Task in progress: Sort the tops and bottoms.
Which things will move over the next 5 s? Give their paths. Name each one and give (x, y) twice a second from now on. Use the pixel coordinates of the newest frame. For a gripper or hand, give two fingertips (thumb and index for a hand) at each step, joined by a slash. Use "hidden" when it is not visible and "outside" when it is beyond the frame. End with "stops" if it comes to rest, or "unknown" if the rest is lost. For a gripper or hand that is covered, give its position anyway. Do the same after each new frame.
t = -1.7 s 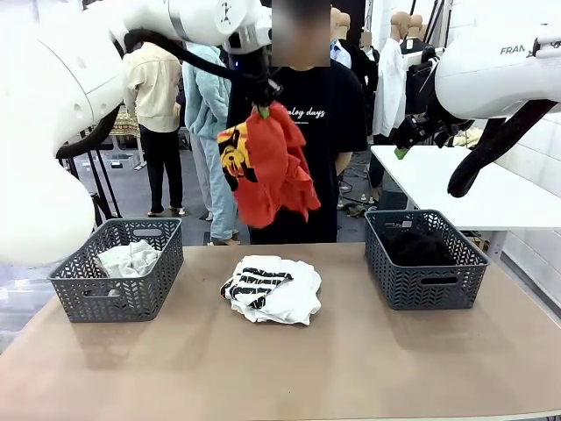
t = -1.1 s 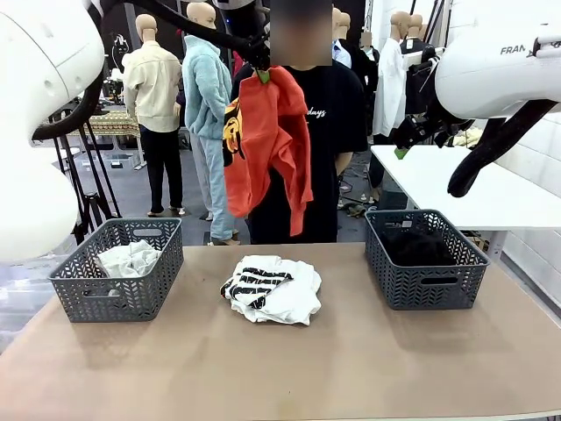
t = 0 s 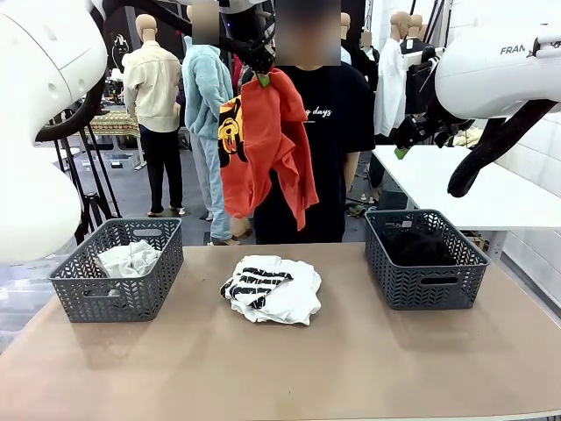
red cartoon-print garment: (267, 146) (270, 147) (270, 147) (263, 145) (229, 135) (194, 125) (156, 125) (113, 129) (115, 138) (86, 152) (113, 174)
hand on the left: (245, 235)/(236, 240) (166, 181)/(152, 181) (150, 178)/(138, 189) (150, 185)/(140, 207) (146, 182)/(136, 204) (142, 180)/(133, 201) (139, 176)/(130, 197) (131, 165)/(118, 181) (224, 202)/(216, 208) (254, 228)/(248, 231) (260, 230)/(257, 234)
robot's left gripper: (265, 83)/(264, 82) (265, 83)/(264, 82) (265, 83)/(264, 82) (265, 83)/(264, 82) (265, 83)/(264, 83) (214, 49)/(213, 48) (147, 59)/(146, 58) (122, 63)/(121, 63) (104, 72)/(102, 71) (85, 81)/(84, 80) (109, 109)/(107, 108)

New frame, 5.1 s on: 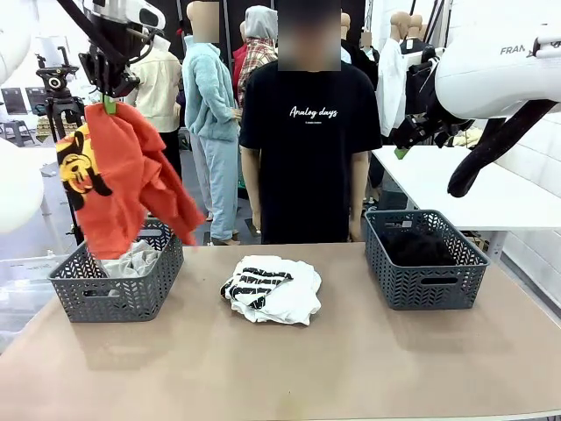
red cartoon-print garment: (121, 179) (111, 179) (101, 178) (95, 178) (108, 206) (112, 229) (113, 237) (117, 247) (116, 257) (117, 262) (117, 261)
robot's left gripper: (109, 112)/(107, 111) (92, 110)/(91, 109) (80, 105)/(79, 104) (85, 108)/(83, 107) (95, 141)/(94, 140) (103, 180)/(101, 180) (107, 186)/(106, 186) (130, 207)/(128, 207) (121, 239)/(120, 238) (125, 264)/(123, 264) (125, 256)/(120, 256)

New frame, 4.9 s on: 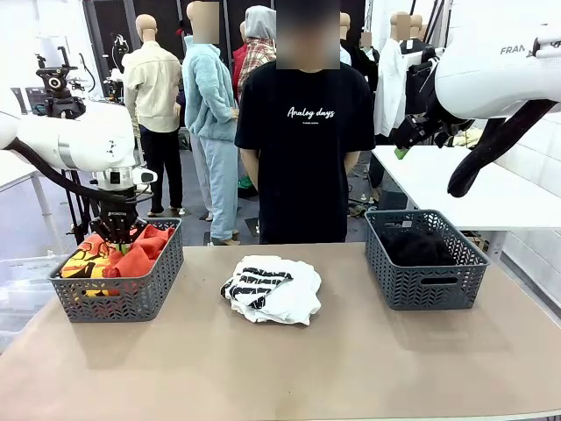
robot's left gripper: (124, 256)/(121, 256) (130, 252)/(111, 251) (138, 245)/(103, 245) (139, 245)/(102, 244) (139, 245)/(102, 244) (136, 223)/(99, 223) (127, 189)/(92, 193) (137, 190)/(102, 194) (153, 156)/(121, 161) (142, 153)/(115, 157) (142, 154)/(115, 158)

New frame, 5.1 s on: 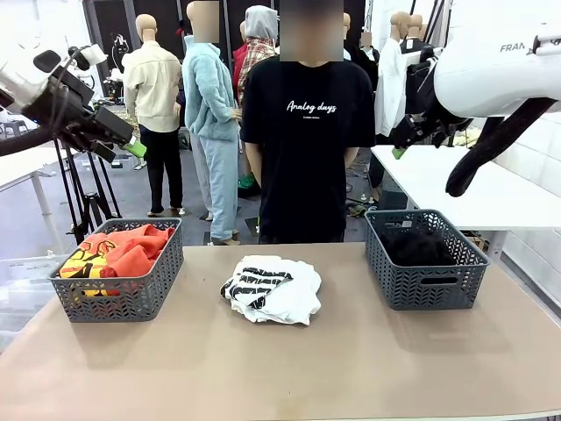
white shirt with black print: (273, 289) (273, 289) (273, 289) (273, 289) (273, 289) (273, 289) (273, 290) (273, 290) (273, 290) (273, 289) (271, 271)
robot's right gripper: (434, 146)/(396, 155) (336, 162)/(308, 163) (324, 163)/(298, 164) (309, 213)/(282, 217) (285, 253)/(259, 261) (284, 268)/(260, 278) (275, 268)/(253, 279) (273, 279)/(256, 289) (269, 286)/(262, 290) (268, 282)/(267, 283) (267, 280)/(266, 280)

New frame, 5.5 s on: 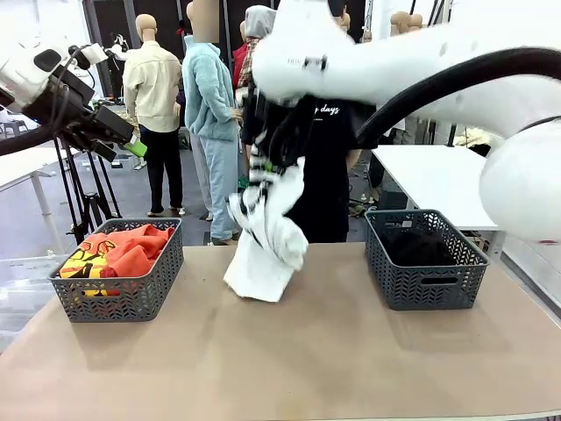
white shirt with black print: (266, 229) (272, 210) (279, 190) (281, 171) (281, 160) stops
hand on the left: outside outside outside outside outside (224, 233)/(217, 238) (164, 190)/(152, 192) (131, 170)/(118, 180) (137, 179)/(126, 197) (135, 177)/(124, 195) (133, 174)/(123, 193)
hand on the right: outside outside outside outside outside outside (336, 232)/(338, 239) (343, 232)/(345, 238) (349, 232)/(351, 238) (346, 232)/(348, 238) (343, 234)/(345, 240)
robot's right gripper: (272, 160)/(271, 161) (275, 122)/(274, 123) (277, 113)/(276, 114) (286, 26)/(285, 27) (289, 32)/(288, 33) stops

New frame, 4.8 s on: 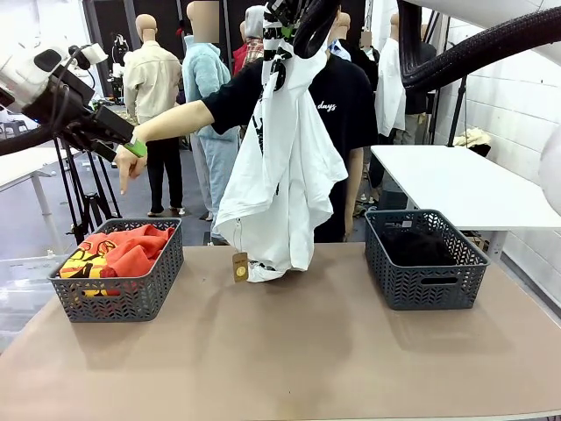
white shirt with black print: (281, 160) (271, 157) (219, 146) (178, 158) (191, 166) (172, 173) (157, 175) (158, 193) (156, 225) (153, 238) (153, 246)
hand on the left: (133, 175)/(123, 194) (132, 171)/(122, 190) (127, 167)/(117, 185) (125, 163)/(115, 181) (125, 164)/(115, 182) (127, 165)/(118, 183) (133, 166)/(123, 184) (149, 169)/(139, 184) (195, 191)/(189, 200) (239, 226)/(236, 232) (244, 238)/(239, 244)
robot's left gripper: (142, 153)/(115, 157) (107, 138)/(77, 138) (85, 134)/(53, 135) stops
robot's right gripper: (289, 32)/(288, 33) (279, 31)/(278, 32) outside outside outside (127, 32)/(125, 32) (123, 36)/(122, 36) (126, 62)/(125, 63) (129, 122)/(128, 123) (113, 175)/(113, 175) (112, 186)/(111, 187)

